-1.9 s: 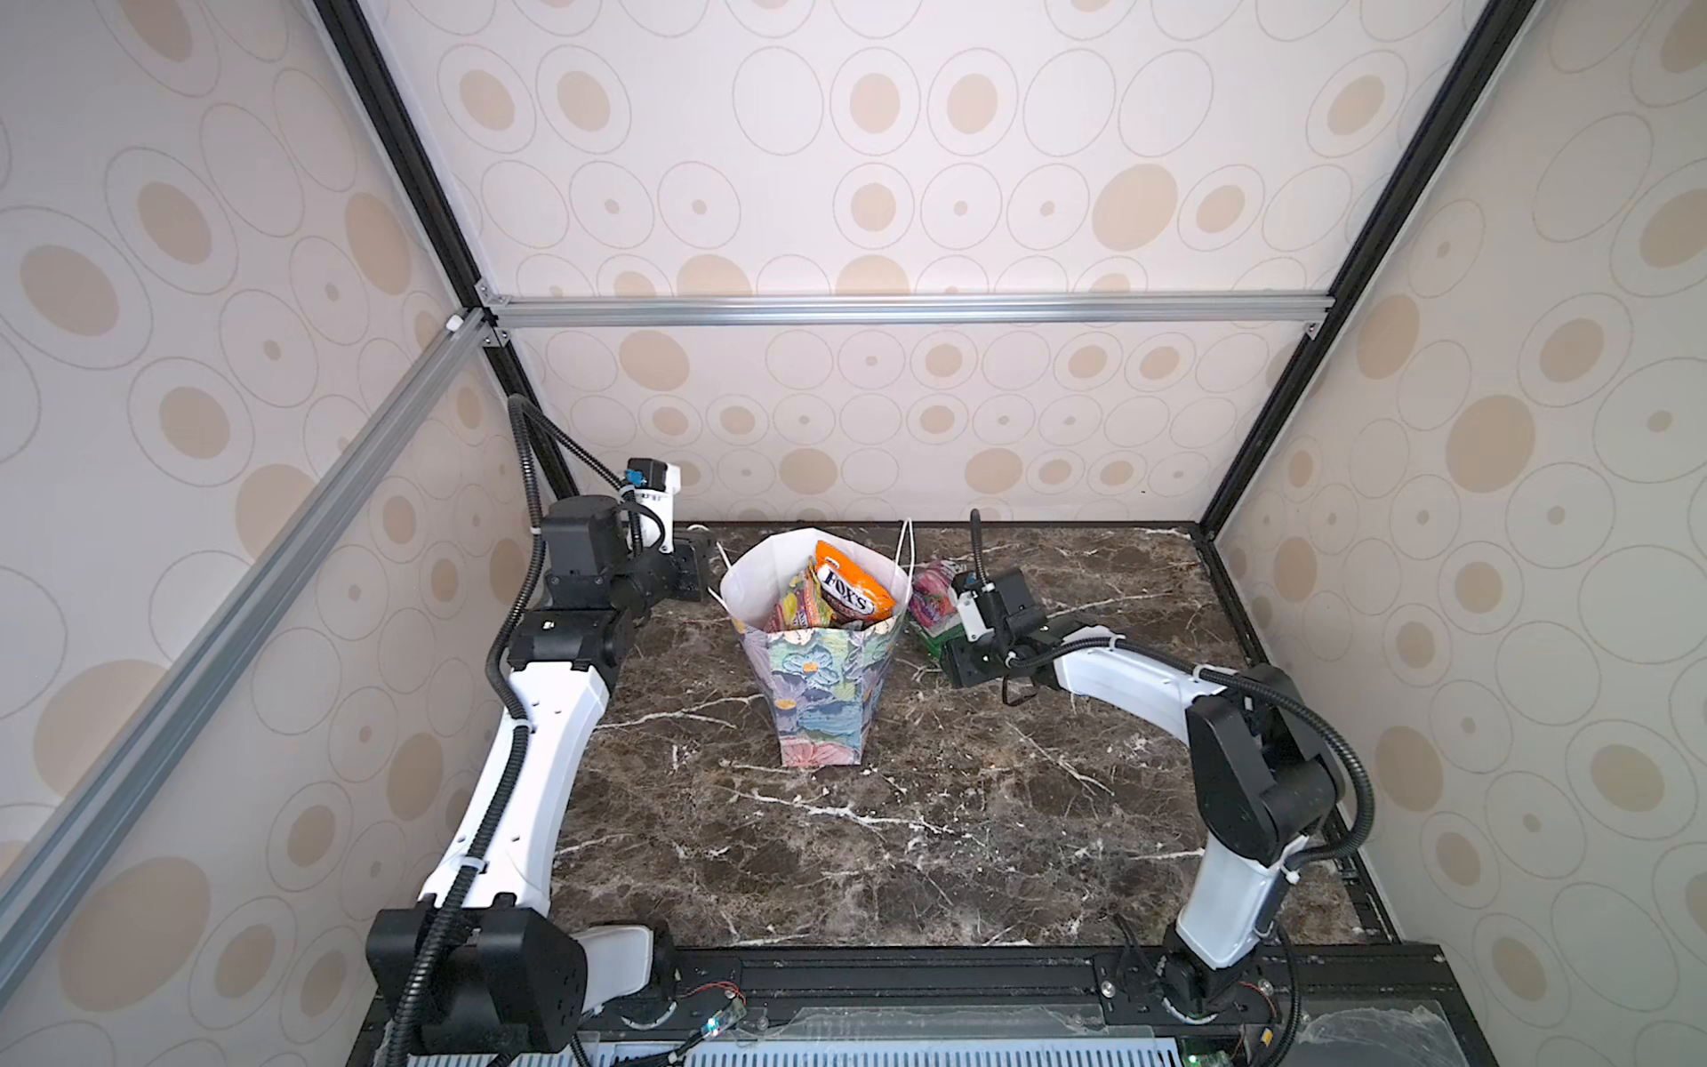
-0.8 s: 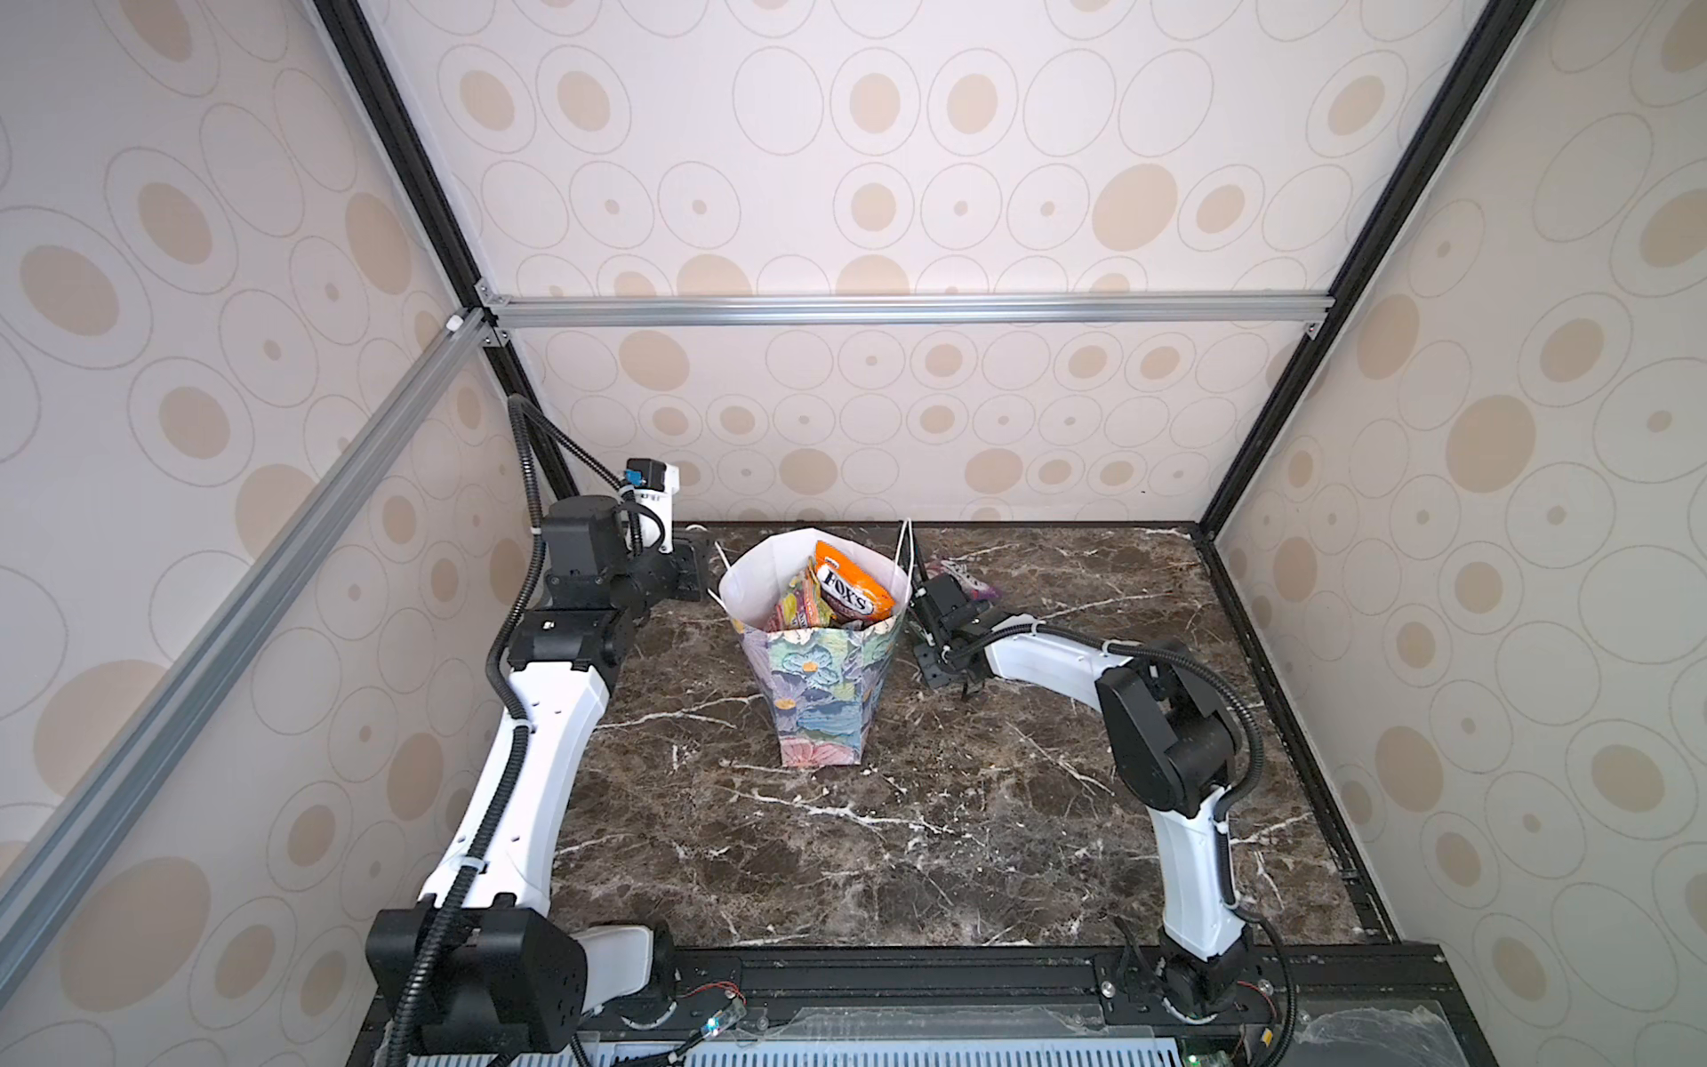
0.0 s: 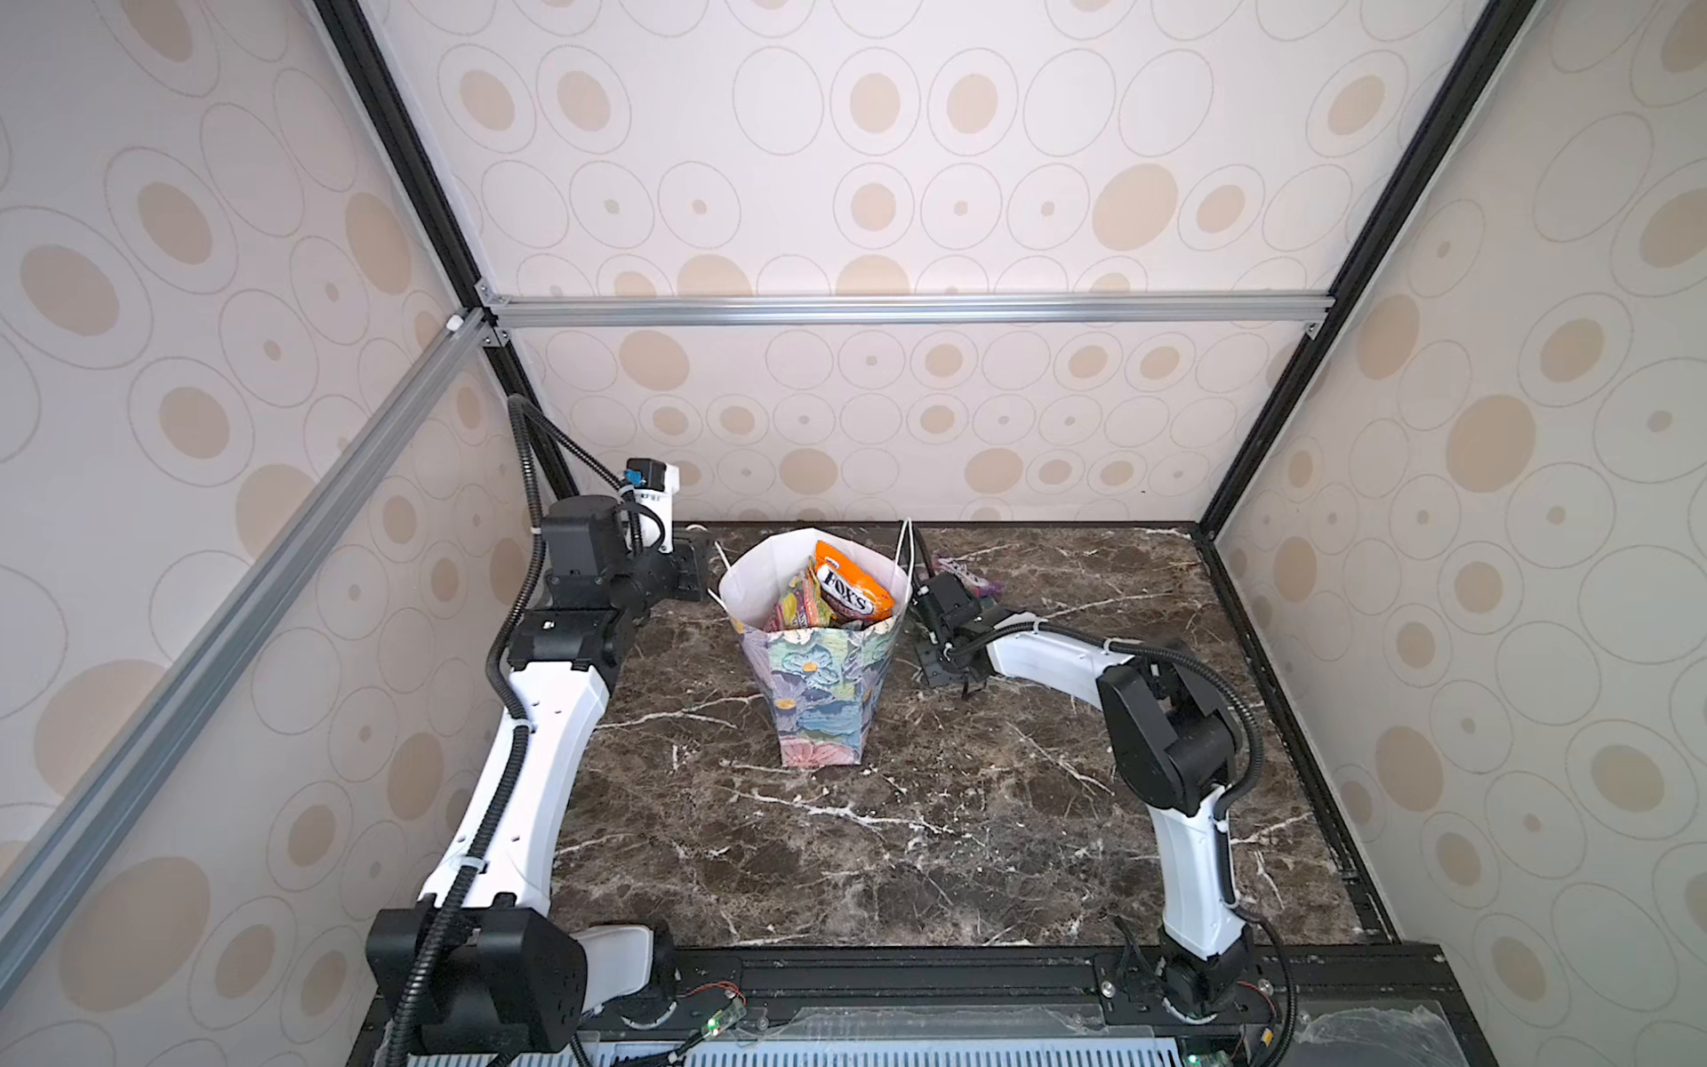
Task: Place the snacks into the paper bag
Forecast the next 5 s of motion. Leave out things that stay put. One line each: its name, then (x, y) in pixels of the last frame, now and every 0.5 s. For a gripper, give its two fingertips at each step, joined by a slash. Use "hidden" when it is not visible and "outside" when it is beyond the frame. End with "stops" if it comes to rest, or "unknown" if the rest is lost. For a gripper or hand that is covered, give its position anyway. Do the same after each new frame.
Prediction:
green candy packet: (934, 635) (957, 632) (979, 630) (990, 614) (991, 578) (986, 529) (980, 479) (953, 446) (896, 451) (851, 485) (814, 524)
right gripper: (920, 648)/(928, 643) (950, 638)/(957, 632) (968, 624)/(976, 619) (989, 617)/(995, 609) (992, 583)/(997, 575) (984, 533)/(988, 523) (975, 482)/(978, 472) (948, 436)/(951, 425) (888, 435)/(893, 425) (843, 470)/(849, 460) (807, 510)/(813, 501)

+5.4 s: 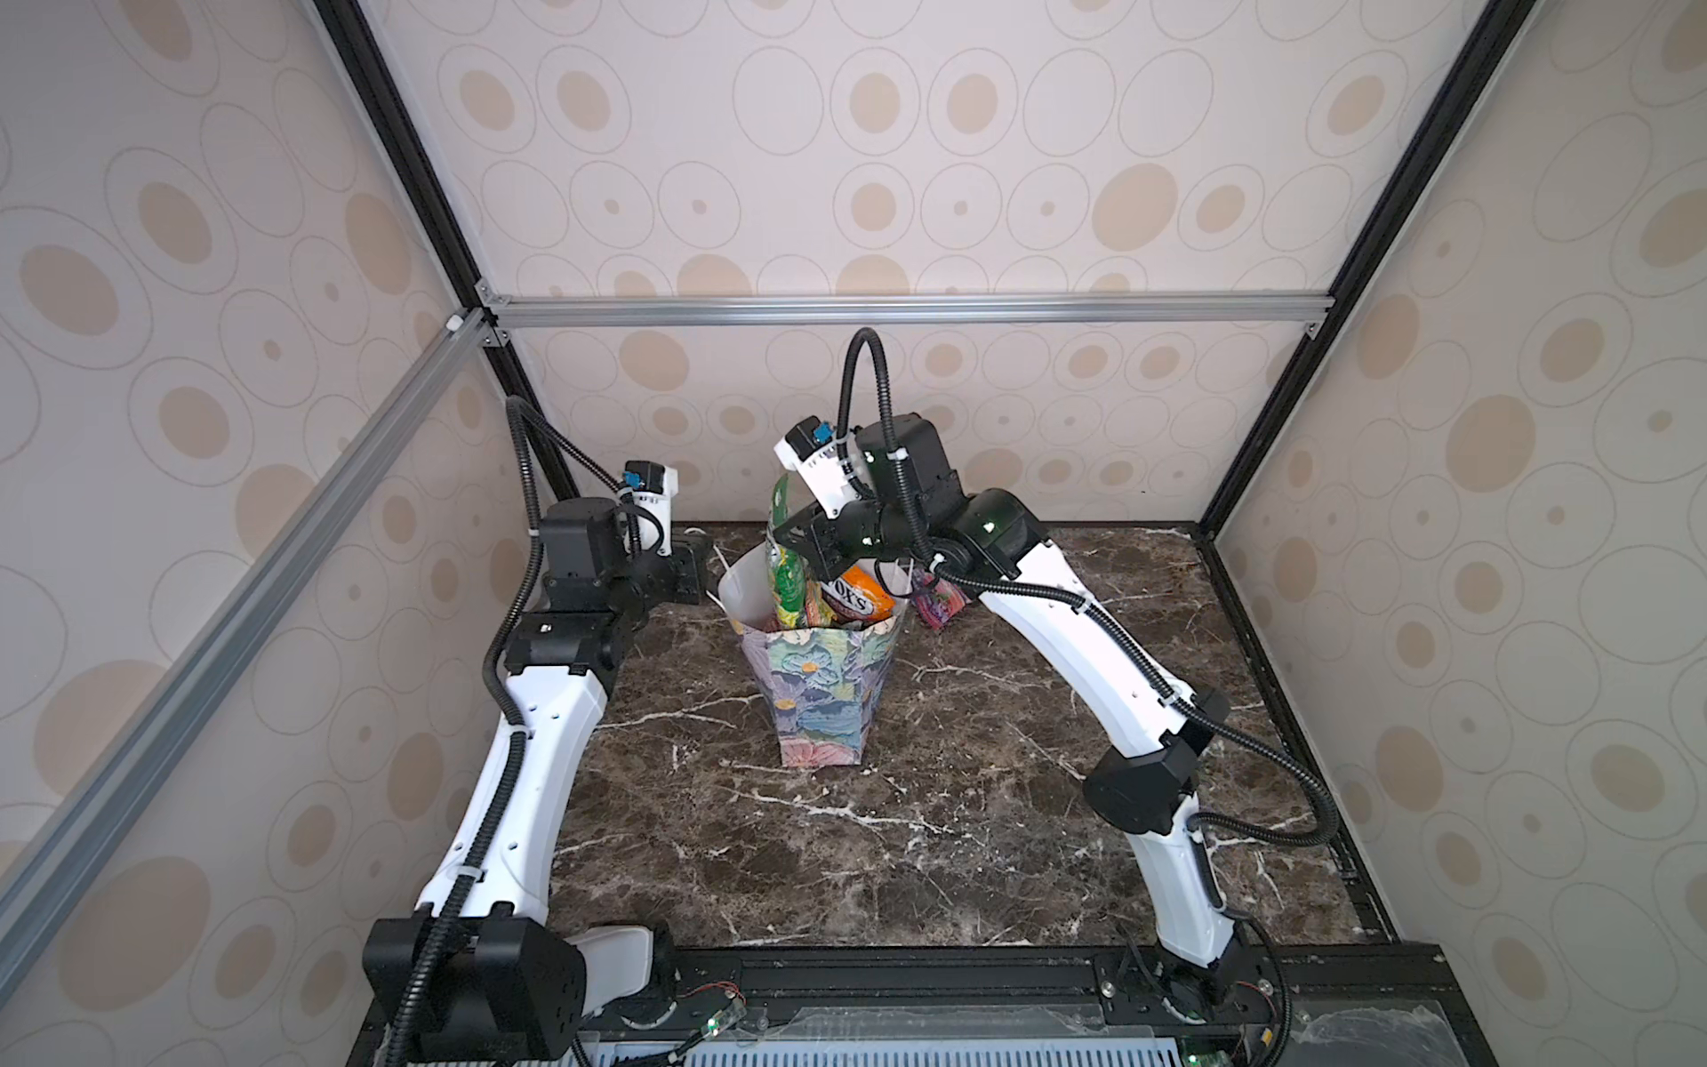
green candy packet: (784, 555) (777, 568) (782, 579) (787, 590) (789, 611) (792, 595) (798, 603) stops
right gripper: (779, 542)/(784, 533) (777, 548)/(784, 539) (792, 550)/(803, 539) (808, 552)/(822, 539) (763, 598)/(776, 587) (795, 587)/(808, 576) (800, 603)/(811, 592) (806, 609)/(817, 598) (819, 588)/(831, 577) (927, 582)/(946, 567) (995, 605)/(1016, 589)

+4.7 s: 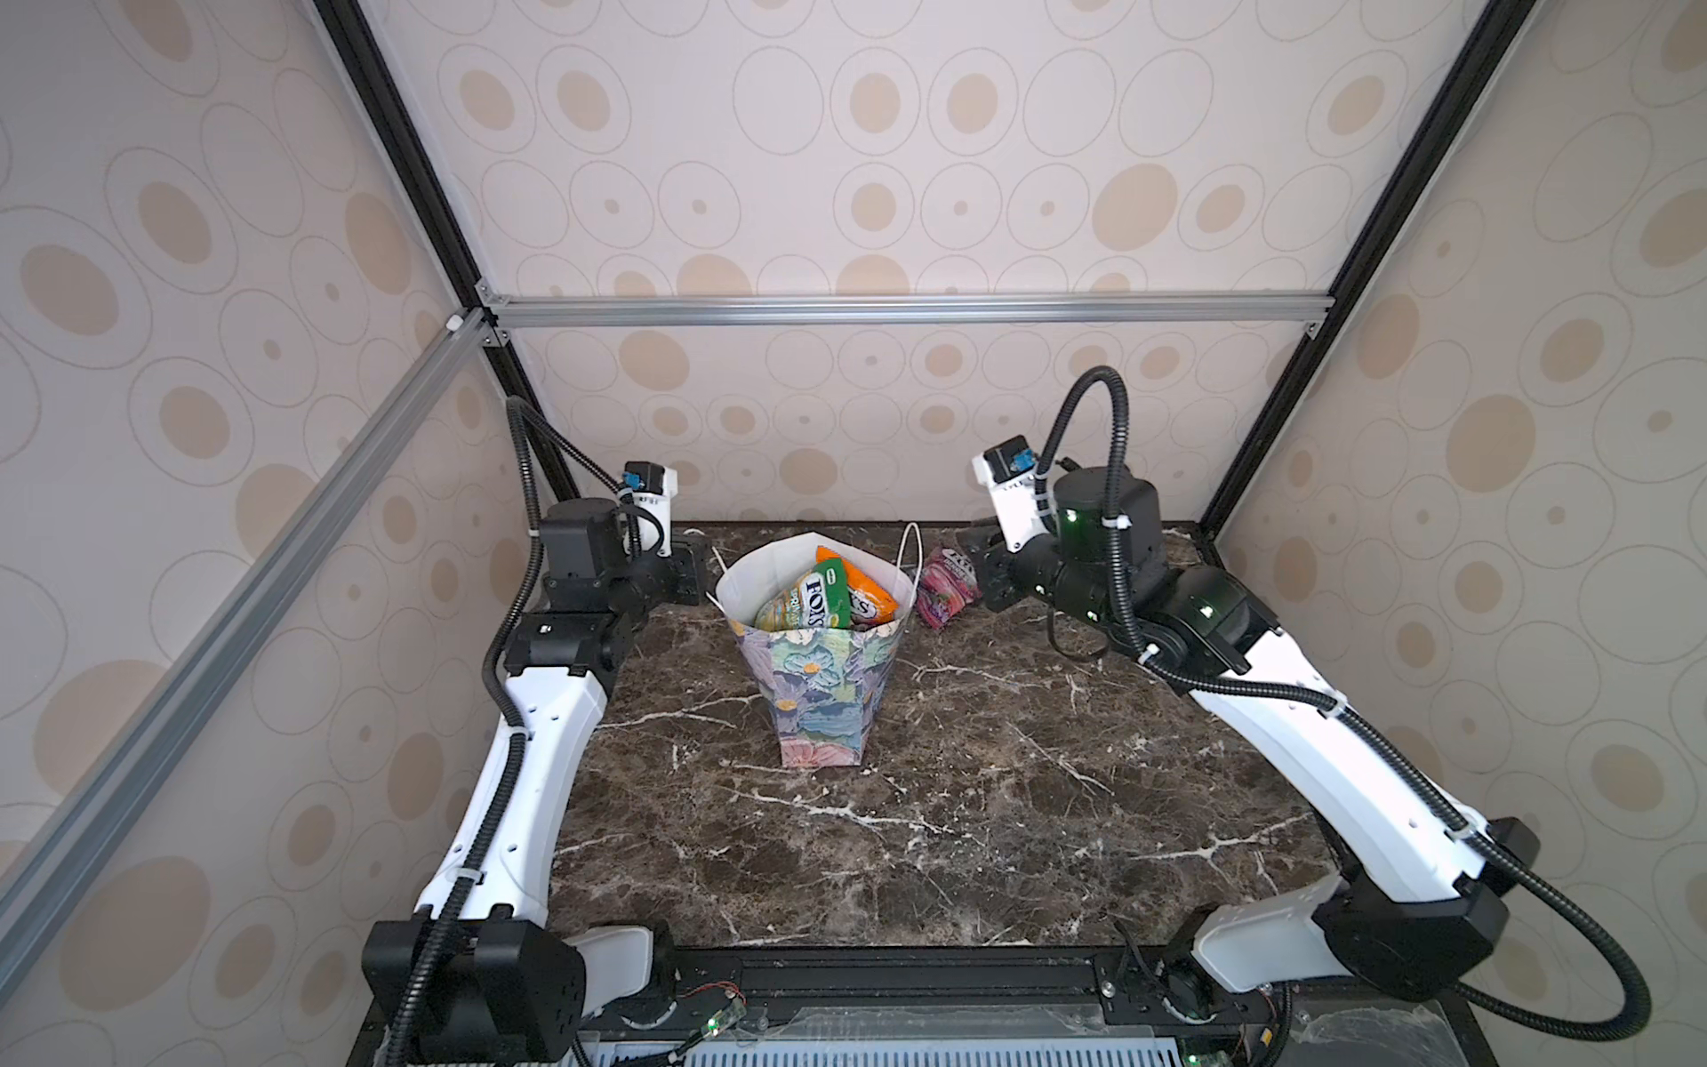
right gripper: (971, 579)/(992, 563) (1004, 622)/(1025, 606) (990, 648)/(1008, 632) (970, 596)/(986, 580) (947, 587)/(961, 571) (927, 583)/(940, 567) (926, 591)/(939, 578) (946, 617)/(956, 607) (970, 651)/(982, 638) (965, 654)/(981, 638) (952, 648)/(968, 632)

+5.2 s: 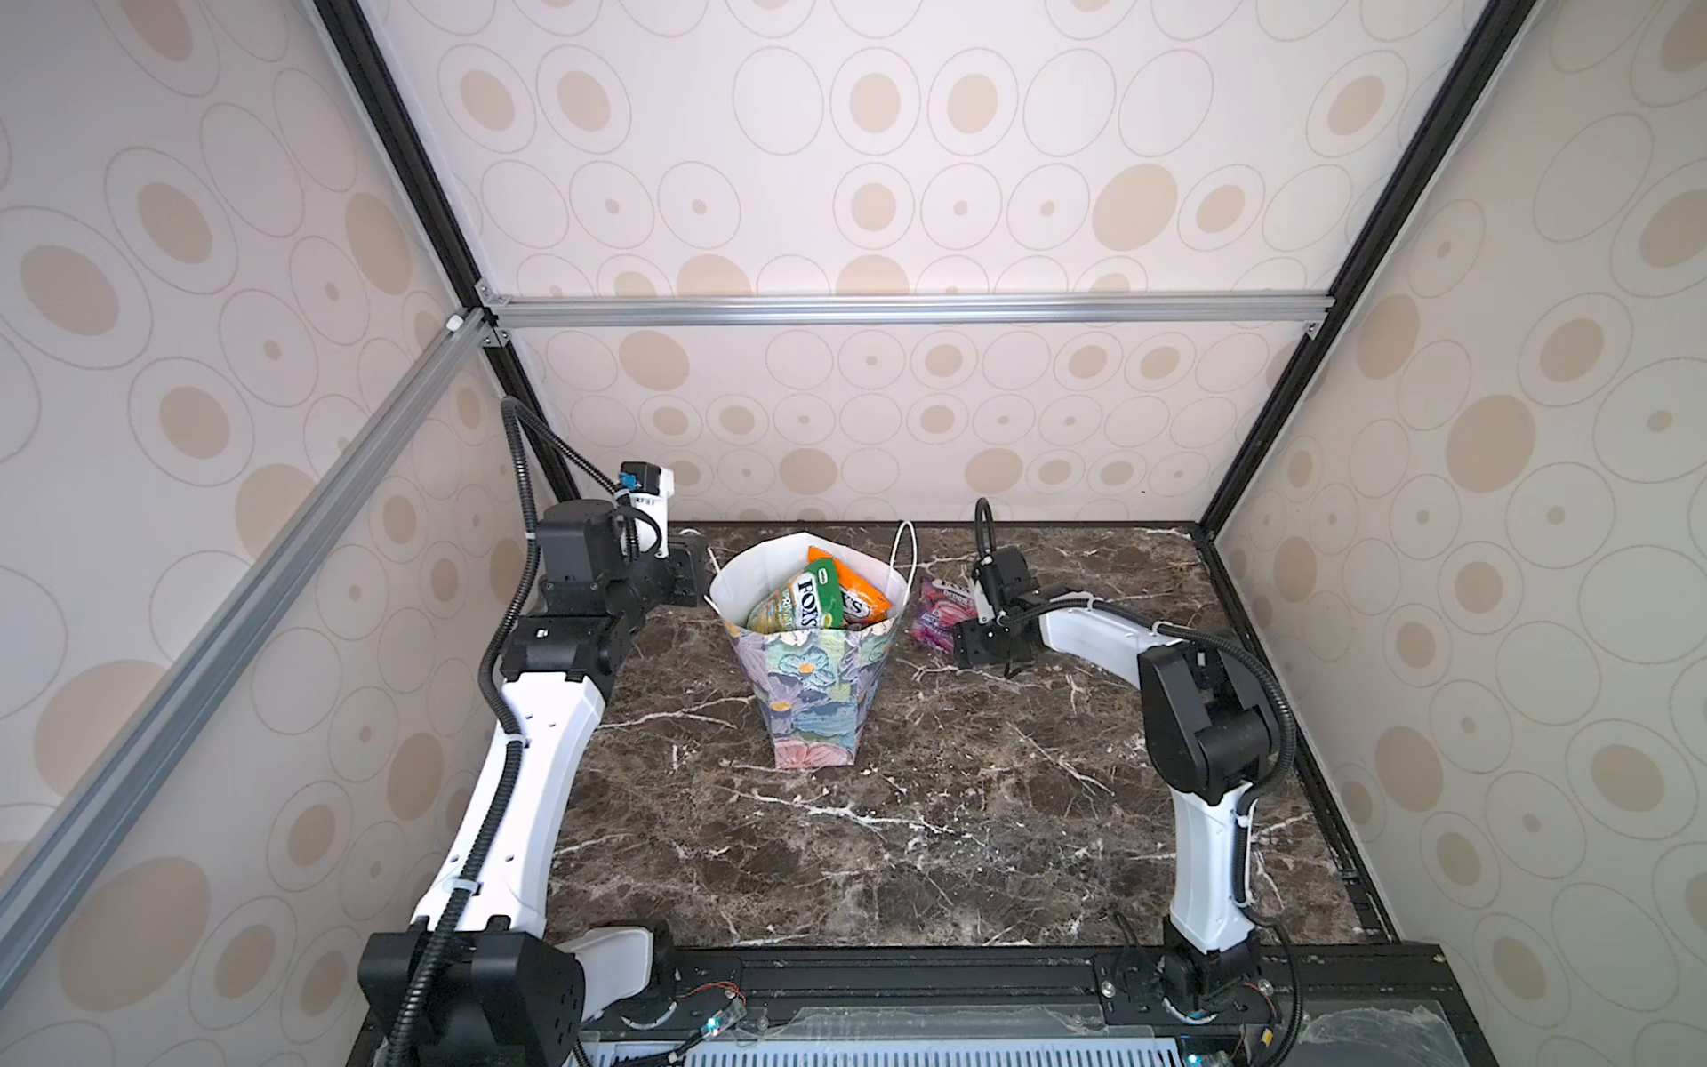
purple candy packet: (947, 619) (947, 619) (947, 619) (957, 616) (967, 604) (974, 558) (970, 511) (958, 501) (928, 486) (875, 485) (803, 496)
right gripper: (950, 646)/(965, 630) (947, 643)/(960, 630) (952, 635)/(960, 630) (961, 629)/(969, 624) (970, 616)/(978, 611) (979, 576)/(987, 571) (978, 536)/(986, 530) (967, 528)/(975, 522) (946, 521)/(954, 514) (904, 525)/(912, 517) (822, 542)/(829, 533)

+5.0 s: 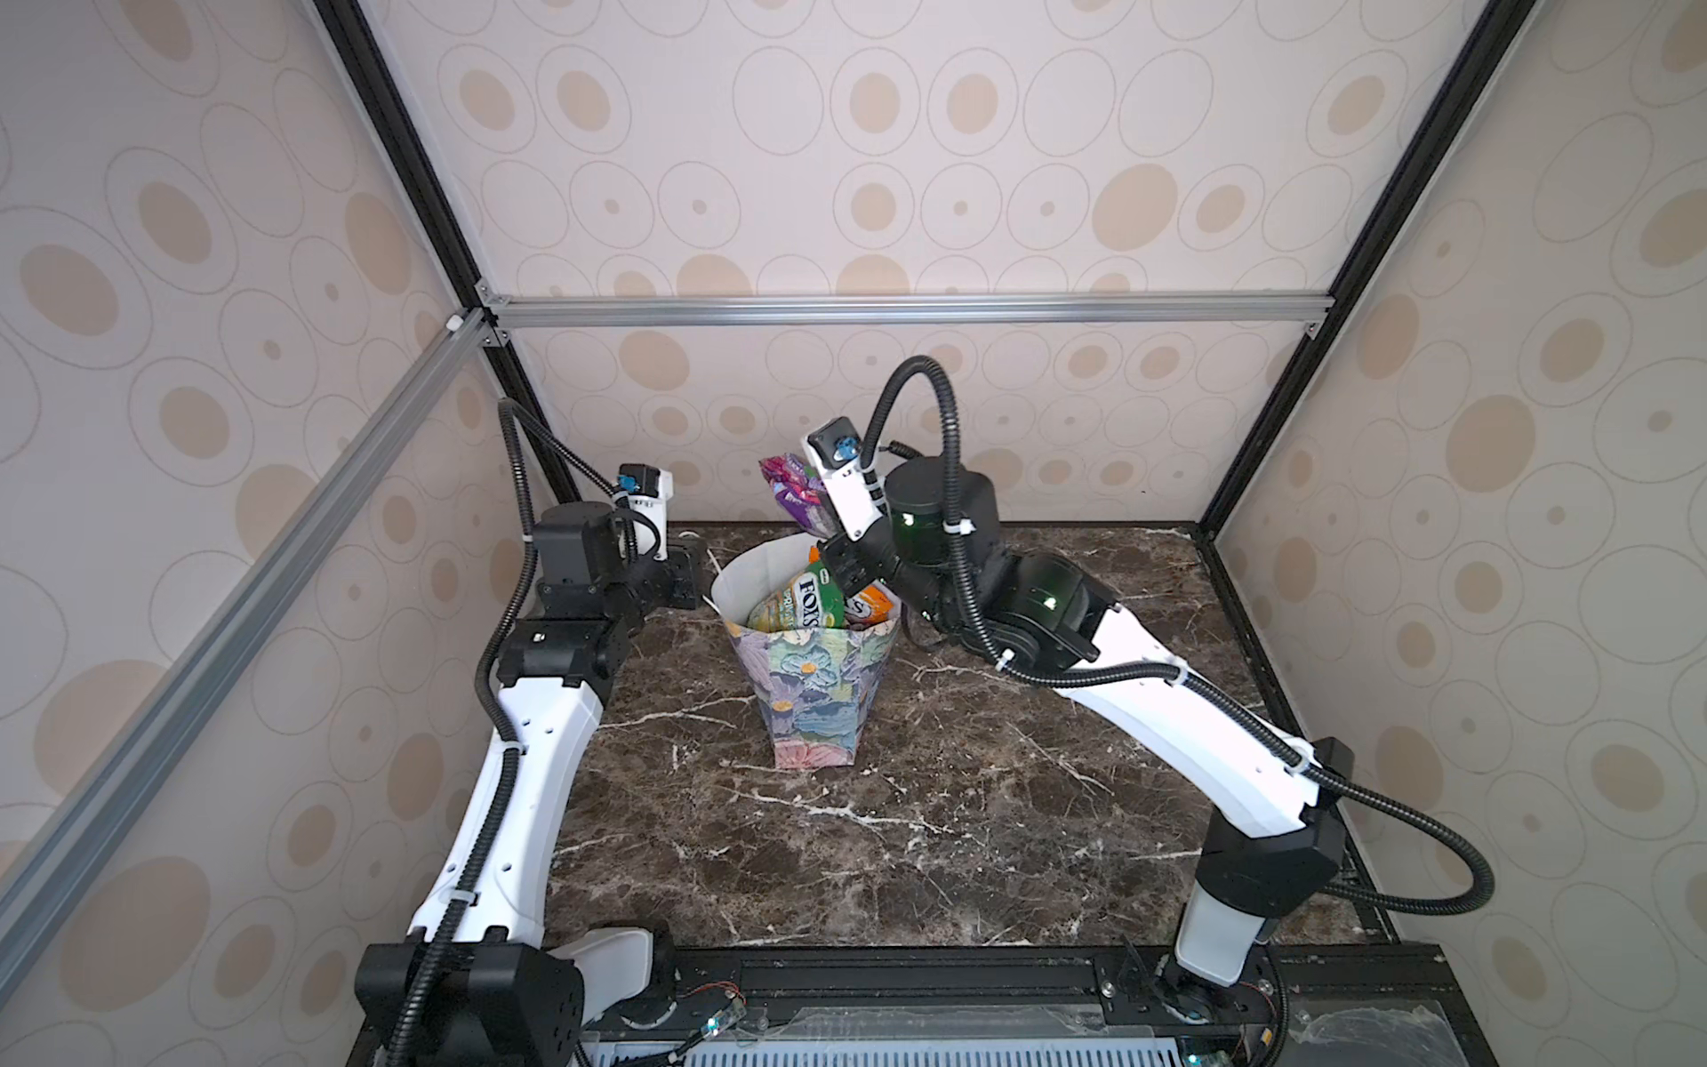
purple candy packet: (803, 496) (800, 505) (798, 514) hidden hidden hidden hidden (947, 691) stops
right gripper: (822, 542)/(829, 533) (805, 548)/(814, 541) (789, 554)/(800, 549) (785, 562)/(798, 554) (773, 572)/(796, 562) (822, 571)/(847, 559) (911, 563)/(933, 549) (1000, 555)/(1019, 539) (1016, 653)/(1033, 635) (986, 684)/(998, 664) (976, 694)/(985, 674)

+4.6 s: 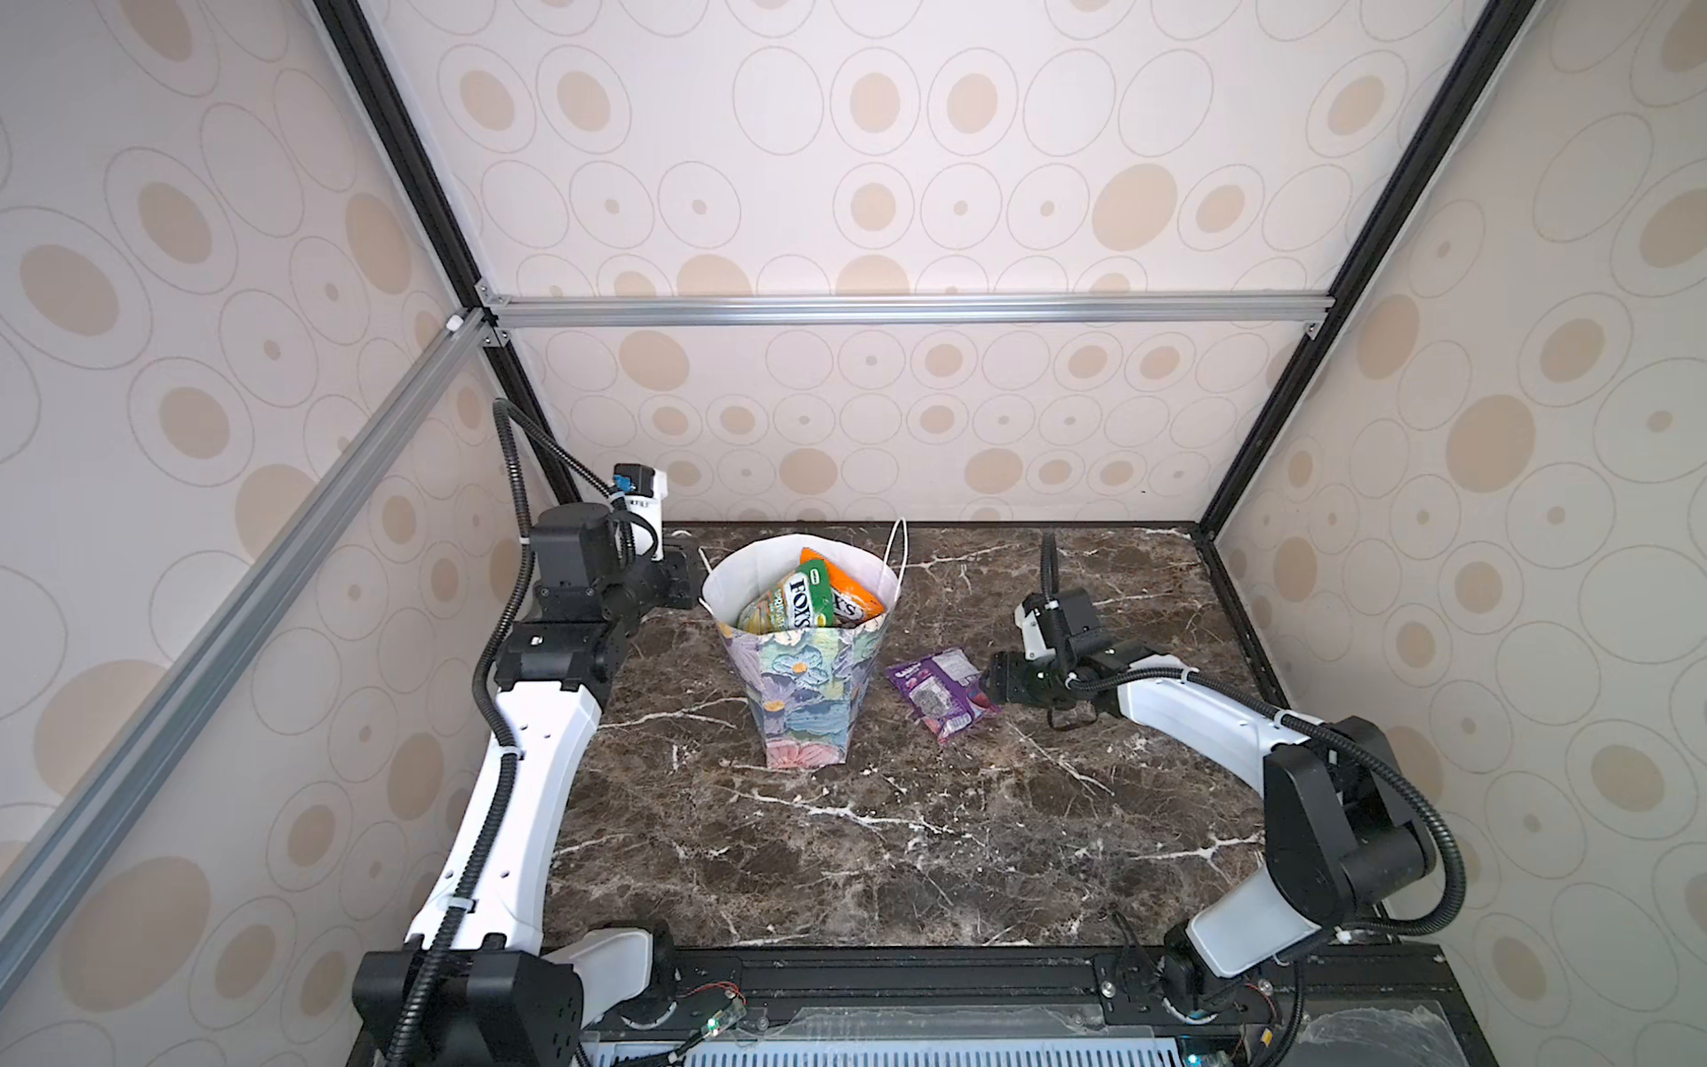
purple candy packet: (947, 691) (945, 691) (941, 691) (939, 691) (962, 665) (975, 606) (960, 547) (933, 507) (877, 536) (822, 565) (800, 579)
right gripper: (979, 688)/(990, 667) (975, 696)/(984, 676) (975, 696)/(980, 683) (976, 694)/(979, 686) (991, 662)/(994, 654) (999, 607)/(1002, 599) (988, 554)/(991, 546) (964, 516)/(966, 508) (902, 535)/(904, 527) (839, 554)/(842, 546) (818, 558)/(823, 547)

